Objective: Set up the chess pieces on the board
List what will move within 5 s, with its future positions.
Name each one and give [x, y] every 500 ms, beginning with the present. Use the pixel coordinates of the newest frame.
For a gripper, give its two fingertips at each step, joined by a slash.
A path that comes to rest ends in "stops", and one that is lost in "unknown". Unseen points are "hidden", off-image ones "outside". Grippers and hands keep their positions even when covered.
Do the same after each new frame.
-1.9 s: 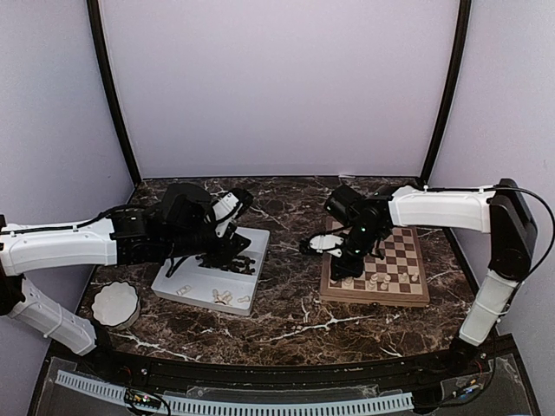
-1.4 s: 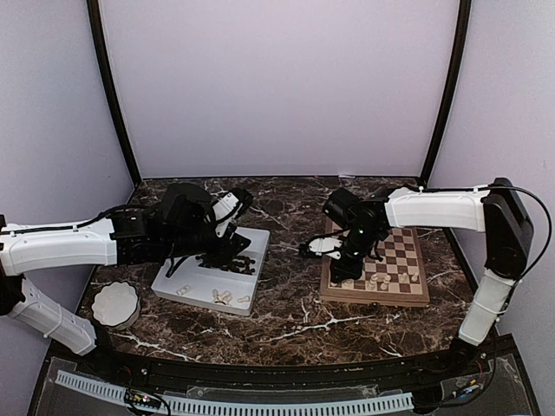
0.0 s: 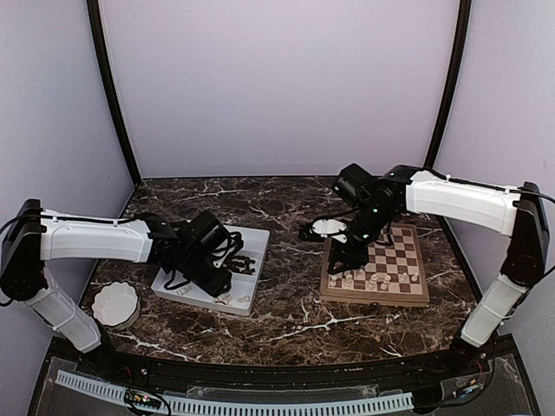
white chess rook: [227, 298] [227, 298] [229, 300] [231, 302] [231, 299] [233, 275] [235, 258] [236, 258] hidden [251, 255] [322, 222]
robot's left gripper: [218, 281]/[228, 288] [217, 294]/[224, 299] [223, 293]/[228, 298] [221, 294]/[228, 301] [222, 291]/[226, 295] [224, 265]/[229, 268] [229, 261]/[234, 264] [232, 263]/[236, 266] [234, 261]/[238, 265] [230, 259]/[239, 266] [220, 246]/[234, 256]
robot's right gripper: [331, 272]/[331, 261] [332, 273]/[332, 261] [332, 274]/[333, 263] [331, 275]/[331, 264] [317, 257]/[319, 248] [272, 243]/[277, 241] [244, 260]/[248, 263] [238, 258]/[241, 261] [238, 258]/[239, 260] [242, 259]/[243, 259] [326, 206]/[328, 205]

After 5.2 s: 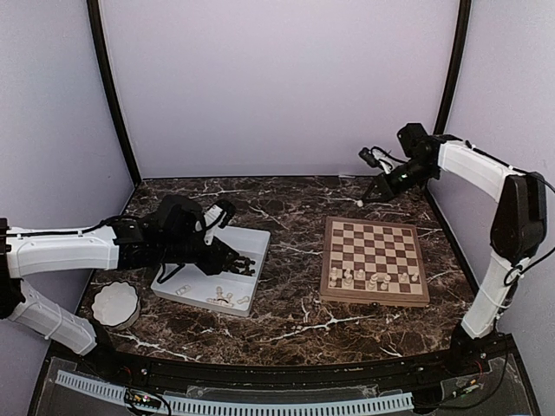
white chess rook: [360, 204] [394, 251] [422, 289] [419, 285] hidden hidden [420, 285] stops
robot's left gripper: [223, 246]/[237, 255] [228, 242]/[242, 252] [228, 241]/[242, 251] [229, 242]/[242, 251] [227, 245]/[241, 254] [227, 245]/[240, 254] [209, 256]/[223, 262] [200, 285]/[212, 287] [212, 293]/[223, 293] [216, 300]/[226, 300] [202, 300]/[215, 301]
robot's right gripper: [363, 201]/[366, 200] [420, 239]/[422, 237] [424, 288]/[425, 284] [420, 281]/[421, 278] [418, 284]/[419, 281] [417, 288]/[421, 280] [403, 258]/[407, 250] [385, 246]/[389, 240] [383, 251]/[387, 245] [381, 252]/[385, 246] [379, 252]/[383, 246]

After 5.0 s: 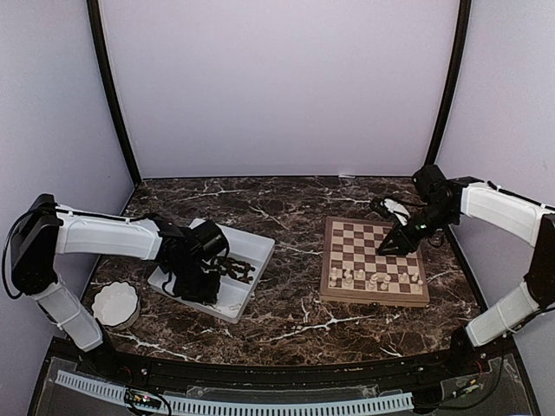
white chess bishop: [212, 304] [212, 306] [212, 308] [215, 293] [228, 264] [244, 260] [249, 260] [252, 261] [252, 267] [313, 243] [389, 247]
robot's left gripper: [203, 300]/[215, 301] [200, 301]/[210, 302] [204, 305]/[210, 306] [212, 285]/[217, 287] [227, 269]/[230, 272] [241, 264]/[245, 268] [249, 264]/[252, 268] [248, 264]/[251, 268] [238, 253]/[249, 264] [221, 242]/[236, 254] [227, 240]/[242, 252]
robot's right gripper: [379, 252]/[383, 246] [377, 253]/[381, 247] [377, 253]/[381, 248] [359, 237]/[362, 231] [295, 233]/[296, 229] [257, 257]/[258, 256] [251, 258]/[251, 259] [249, 260]/[250, 260] [256, 260]/[257, 259] [316, 236]/[317, 235] [394, 239]/[396, 238]

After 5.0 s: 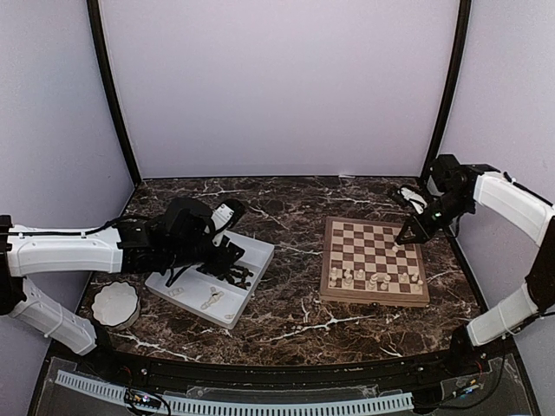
white chess bishop: [395, 247] [407, 281] [396, 284] stops
white chess pawn: [217, 296] [217, 296] [217, 296] [217, 296] [217, 296] [217, 296] [217, 296] hidden [220, 276] stops
white chess piece: [207, 304] [207, 304] [207, 304] [207, 304] [207, 304] [207, 304] hidden hidden [216, 283] stops
robot's left gripper: [227, 240]/[242, 252] [228, 240]/[243, 252] [228, 241]/[243, 252] [228, 241]/[243, 252] [226, 243]/[241, 254] [199, 283]/[215, 289] [197, 300]/[209, 306] [206, 303]/[211, 305] [209, 291]/[213, 294] [211, 286]/[214, 288] [214, 285]/[217, 287]
robot's right gripper: [398, 241]/[399, 240] [408, 275]/[410, 273] [398, 279]/[399, 277] [396, 281]/[397, 278] [393, 276]/[397, 269] [385, 255]/[389, 248] [383, 255]/[387, 248] [382, 255]/[386, 249] [336, 238]/[339, 231] [253, 246]/[255, 243] [229, 270]/[231, 270]

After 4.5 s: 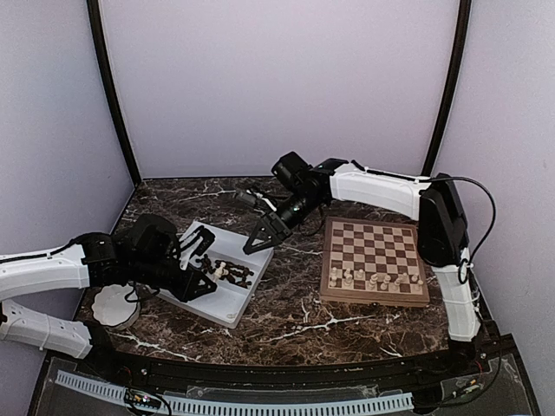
white chess pawn: [220, 270] [221, 272] [221, 276] [220, 281] [220, 281] [220, 280] [220, 278] [223, 289] [247, 278] [291, 244] [356, 247]
white chess piece: [215, 277] [217, 279] [217, 281] [216, 283] [216, 283] [217, 283] [211, 284] [197, 283] hidden hidden [203, 266]
robot's left gripper: [212, 285]/[215, 288] [214, 286]/[217, 288] [214, 287]/[217, 289] [212, 290]/[215, 292] [213, 289]/[216, 291] [212, 288]/[215, 290] [207, 293]/[210, 295] [192, 292]/[196, 294] [181, 284]/[185, 285] [188, 280]/[192, 281] [195, 276]/[199, 277]
robot's right gripper: [246, 252]/[248, 250] [228, 269]/[229, 269] [225, 271]/[227, 271] [225, 266]/[228, 267] [225, 276]/[228, 282] [227, 274]/[227, 278] [228, 276]/[228, 277] [222, 287]/[223, 286] [234, 291]/[235, 288] [280, 248]/[281, 245] [371, 244]/[371, 241]

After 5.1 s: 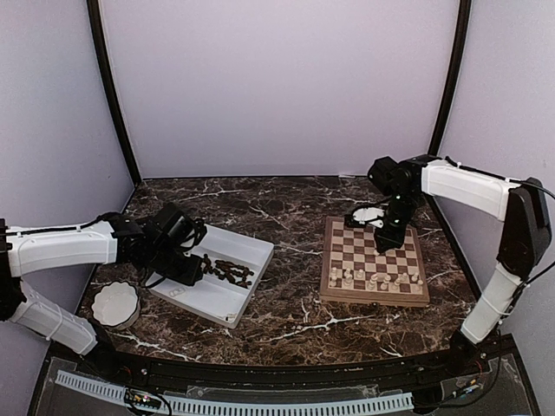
white chess pawn: [377, 252] [390, 271] [394, 276] stops
white chess piece: [203, 266] [205, 266] [205, 266] [207, 266] [220, 268] [248, 274] hidden hidden hidden [272, 218] [275, 218]
robot's left gripper: [196, 275]/[201, 276] [197, 275]/[202, 276] [198, 274]/[203, 275] [199, 274]/[203, 275] [213, 278]/[217, 280] [245, 284]/[247, 285] [254, 285]/[255, 285] [255, 288]/[256, 287] [243, 261]/[247, 264] [255, 208]/[262, 214] [267, 209]/[272, 213]
robot's right gripper: [380, 250]/[381, 247] [394, 268]/[395, 265] [396, 274]/[397, 272] [396, 277]/[397, 270] [378, 252]/[380, 242] [309, 253]/[304, 235] [274, 282]/[266, 261] [263, 285]/[259, 278] [278, 259]/[277, 254] [277, 232]/[277, 229] [276, 231]/[276, 228]

